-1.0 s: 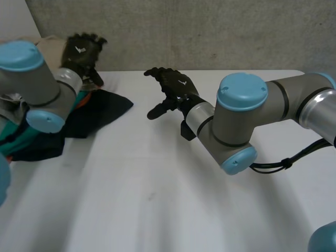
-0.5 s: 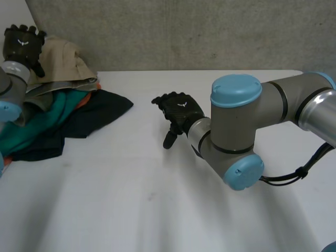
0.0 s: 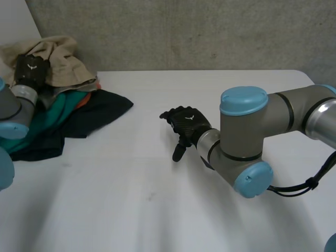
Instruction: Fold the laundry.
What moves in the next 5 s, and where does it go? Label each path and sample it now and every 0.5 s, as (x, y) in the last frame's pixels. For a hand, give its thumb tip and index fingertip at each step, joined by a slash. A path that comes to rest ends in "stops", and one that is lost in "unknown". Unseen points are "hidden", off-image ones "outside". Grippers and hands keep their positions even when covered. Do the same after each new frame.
tan shorts: (45, 63) (107, 97) (169, 130) (206, 151) (192, 135) (178, 125) (190, 141) (191, 127) (192, 124) (193, 130) (193, 135)
left robot hand: (46, 75)/(48, 62) (87, 93)/(96, 67) (129, 112)/(144, 71) (163, 132)/(176, 97) (178, 114)/(184, 101) (178, 88)/(190, 59) (171, 117)/(188, 74) (163, 117)/(174, 92) (157, 126)/(165, 107) (152, 140)/(160, 121) (147, 154)/(154, 134)
right robot hand: (175, 160)/(160, 117) (219, 147)/(200, 103) (262, 135)/(240, 90) (272, 144)/(251, 101) (259, 150)/(246, 108) (270, 134)/(260, 89) (252, 135)/(240, 97) (231, 93)/(222, 70) (222, 98)/(215, 80) (221, 135)/(215, 113) (220, 171)/(215, 147)

